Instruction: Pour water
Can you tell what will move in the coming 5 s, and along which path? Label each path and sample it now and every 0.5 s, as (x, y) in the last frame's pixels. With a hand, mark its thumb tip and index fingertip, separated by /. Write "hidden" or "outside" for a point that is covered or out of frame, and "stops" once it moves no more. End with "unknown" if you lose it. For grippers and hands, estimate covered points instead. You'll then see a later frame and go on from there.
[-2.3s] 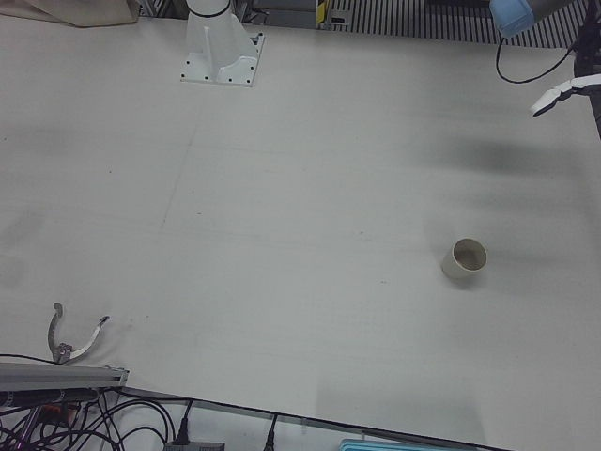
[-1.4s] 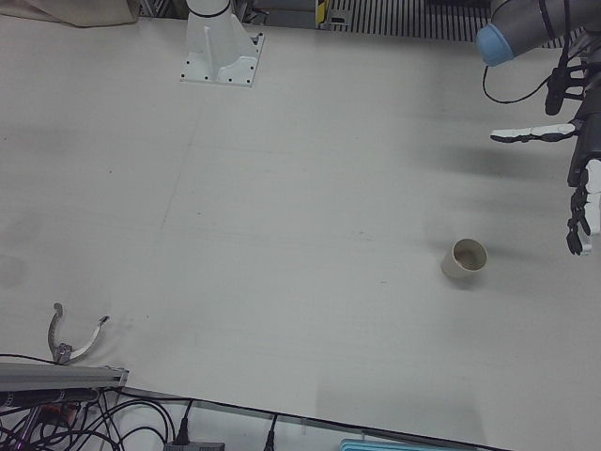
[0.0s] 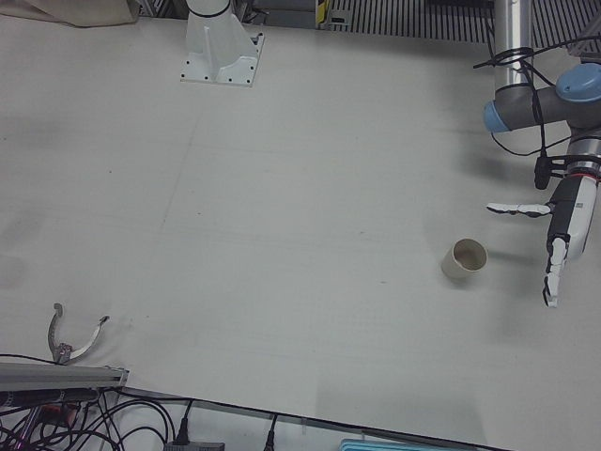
beige cup: (464, 258) (464, 258) (464, 258) (463, 258) (461, 257) (458, 257) (457, 256) (458, 251) (453, 245) (446, 241) (439, 237)
right robot hand: (487, 207)/(551, 305) (471, 215)/(526, 311) (454, 222)/(501, 316) (444, 226)/(485, 318) (441, 226)/(479, 316) (439, 226)/(473, 315) (439, 223)/(445, 279) (439, 223)/(441, 264) (432, 217)/(435, 259) (424, 212)/(427, 255) (416, 207)/(420, 251)

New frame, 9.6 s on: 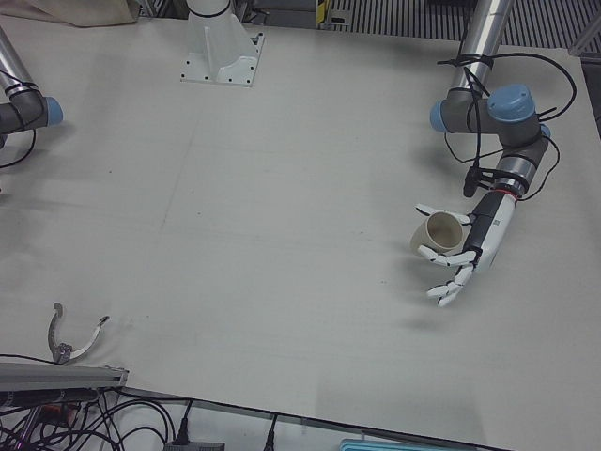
beige cup: (437, 235) (438, 234) (439, 234) (439, 235) (440, 236) (441, 237) (436, 235) (415, 230) (299, 208) (205, 185) (166, 159)
right robot hand: (416, 207)/(418, 248) (418, 206)/(419, 247) (419, 206)/(421, 246) (419, 208)/(422, 247) (420, 208)/(422, 248) (420, 208)/(423, 249) (416, 207)/(418, 247) (397, 203)/(397, 242) (296, 184)/(277, 215) (214, 164)/(181, 189) (178, 141)/(143, 165)

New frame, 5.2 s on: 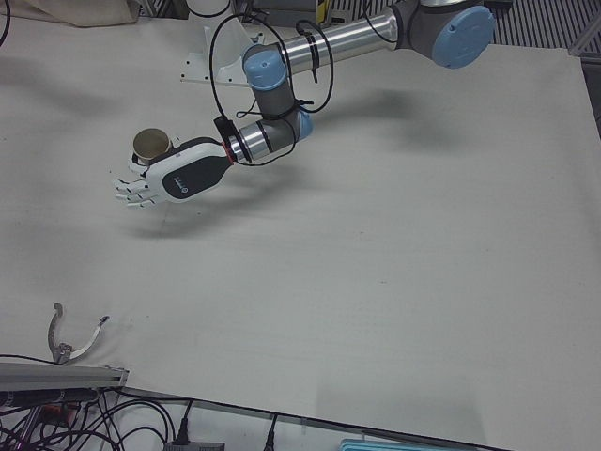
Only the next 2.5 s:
beige cup: (153, 150) (145, 145) (138, 142) (140, 146) (190, 175) (240, 204)
white paper cup: hidden hidden (60, 108) (29, 100) hidden hidden
left robot hand: outside outside (70, 103)/(69, 128) (40, 95)/(38, 121) outside outside
right robot hand: (167, 134)/(131, 158) (159, 130)/(121, 153) (154, 126)/(114, 149) (158, 128)/(116, 154) (201, 152)/(166, 184) (245, 176)/(217, 214)

